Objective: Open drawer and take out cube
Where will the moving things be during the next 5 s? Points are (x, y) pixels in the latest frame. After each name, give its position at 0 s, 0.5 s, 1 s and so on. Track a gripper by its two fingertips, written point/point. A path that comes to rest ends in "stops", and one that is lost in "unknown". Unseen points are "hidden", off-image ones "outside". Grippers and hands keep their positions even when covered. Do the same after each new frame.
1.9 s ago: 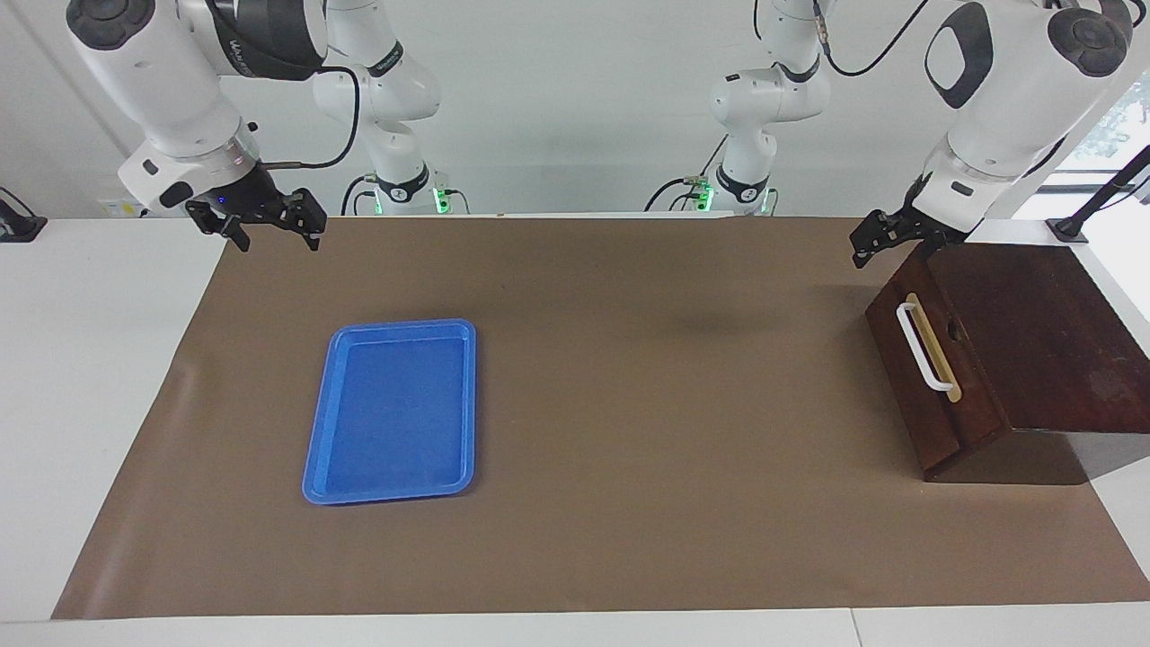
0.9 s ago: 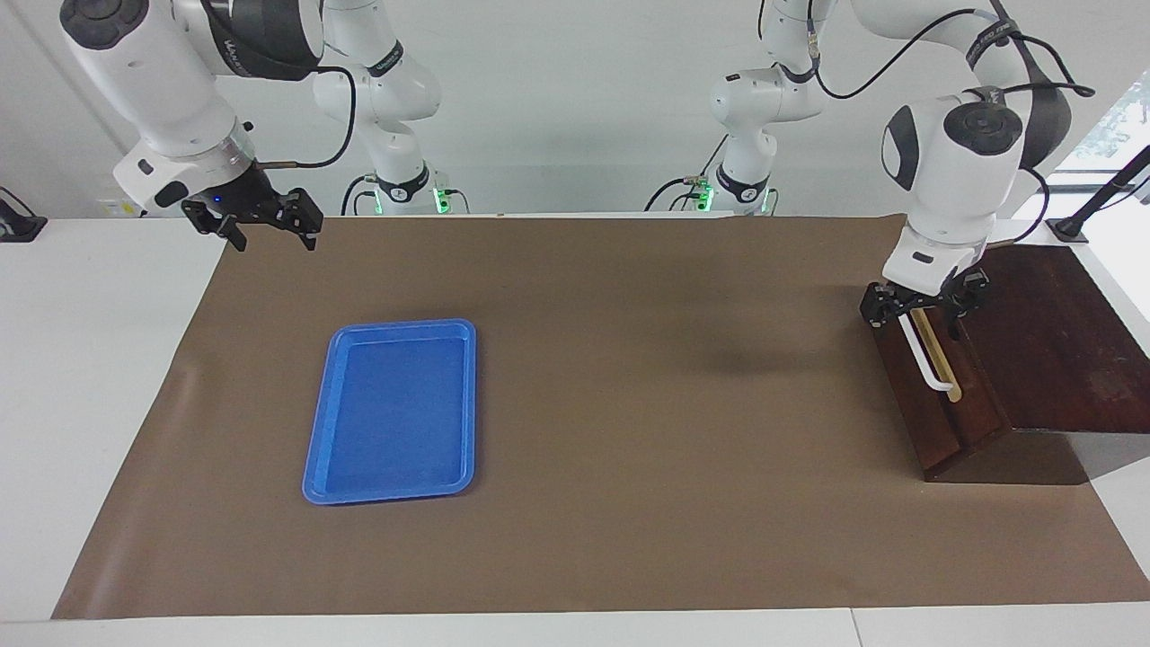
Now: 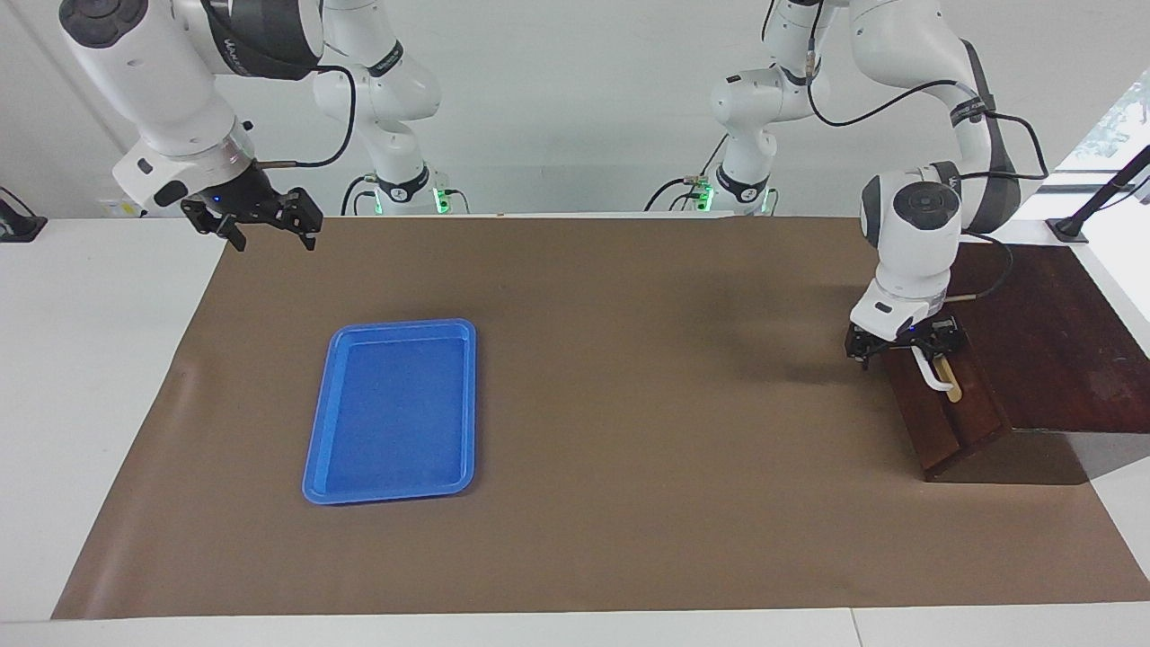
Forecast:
wooden drawer with white handle: (1006, 352) (939, 352) (911, 352) stops
yellow cube: hidden (902, 336) (877, 336) (877, 336) (877, 336) (877, 336) (872, 333) (842, 321) (719, 314) (672, 307) (654, 305)
robot's left gripper: (867, 367)/(925, 364) (791, 374)/(846, 369) (772, 363)/(826, 356) (864, 339)/(913, 314) (904, 357)/(914, 317) (889, 354)/(888, 313) (892, 353)/(888, 329) (863, 339)/(853, 311) (726, 329)/(718, 303) (684, 319)/(677, 295) (670, 321)/(663, 297)
robot's right gripper: (244, 246)/(309, 245) (244, 246)/(309, 245) (244, 246)/(308, 244) (239, 248)/(305, 243) (239, 248)/(305, 243) (239, 248)/(305, 243) (239, 249)/(304, 243) (240, 249)/(306, 243) (340, 270)/(390, 274) (468, 299)/(502, 318) (552, 312)/(574, 346)

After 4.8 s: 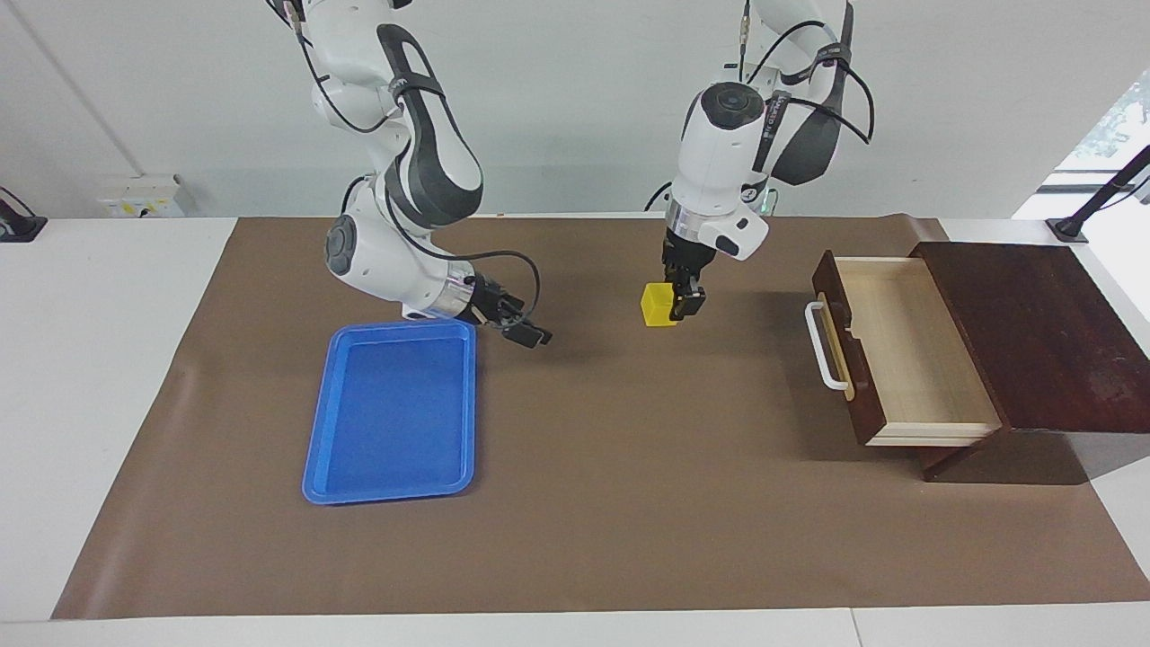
wooden drawer with white handle: (911, 352) (911, 352) (911, 352) (911, 352) (911, 352) (911, 352) (911, 352) (911, 352) (912, 352) (934, 352) (991, 352)
yellow cube: (659, 304) (649, 307) (647, 309) (647, 309) (647, 309) (647, 309) (647, 310) (632, 318) (496, 369) (409, 374) (401, 372)
robot's left gripper: (676, 319)/(668, 295) (664, 323)/(657, 299) (662, 325)/(654, 302) (662, 325)/(654, 302) (662, 325)/(654, 302) (661, 325)/(654, 302) (663, 326)/(655, 302) (751, 356)/(734, 315) (836, 379)/(815, 336) (871, 380)/(848, 338) (935, 375)/(910, 333)
robot's right gripper: (522, 309)/(548, 338) (575, 306)/(596, 342) (611, 295)/(627, 335) (629, 293)/(644, 332) (633, 291)/(649, 329) (642, 306)/(649, 330) (643, 306)/(650, 330) (635, 312)/(641, 336) (497, 362)/(495, 391) (410, 369)/(408, 394) (403, 370)/(404, 392)

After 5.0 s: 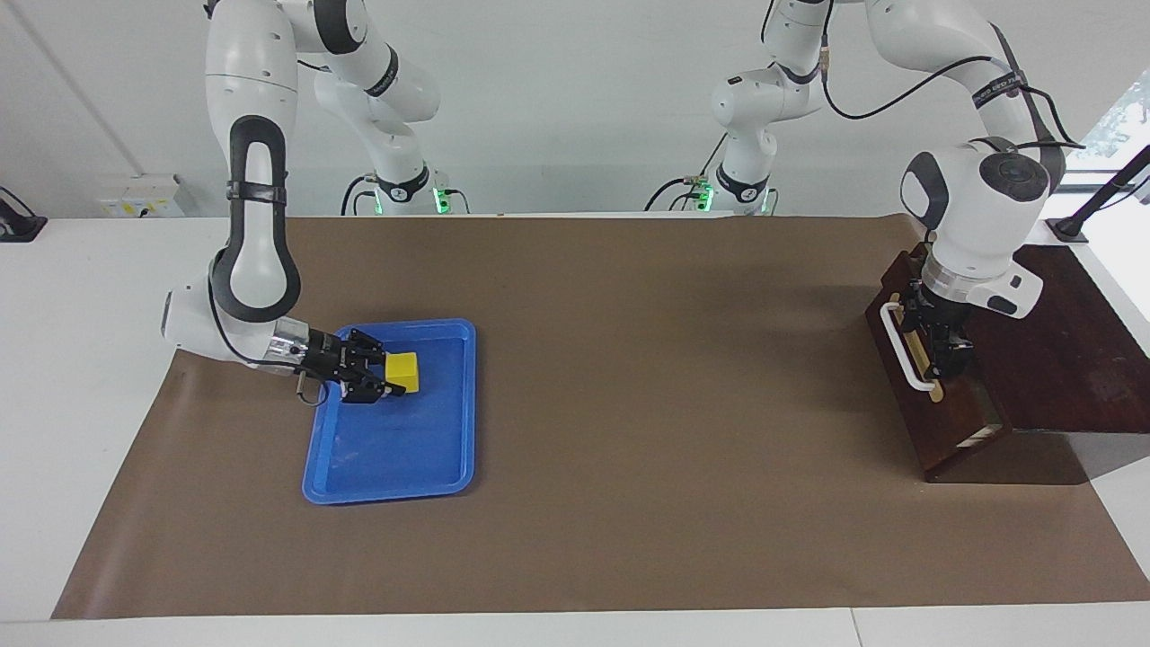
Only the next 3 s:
robot's left gripper: (934, 375)/(909, 333) (946, 372)/(923, 330) (935, 372)/(916, 329) (878, 341)/(875, 295) (854, 278)/(891, 247) (836, 256)/(888, 242) (825, 253)/(880, 248)
robot's right gripper: (403, 369)/(404, 392) (400, 376)/(400, 398) (396, 366)/(396, 403) (370, 351)/(383, 386) (323, 308)/(361, 330) (279, 267)/(337, 271) (245, 242)/(313, 234)

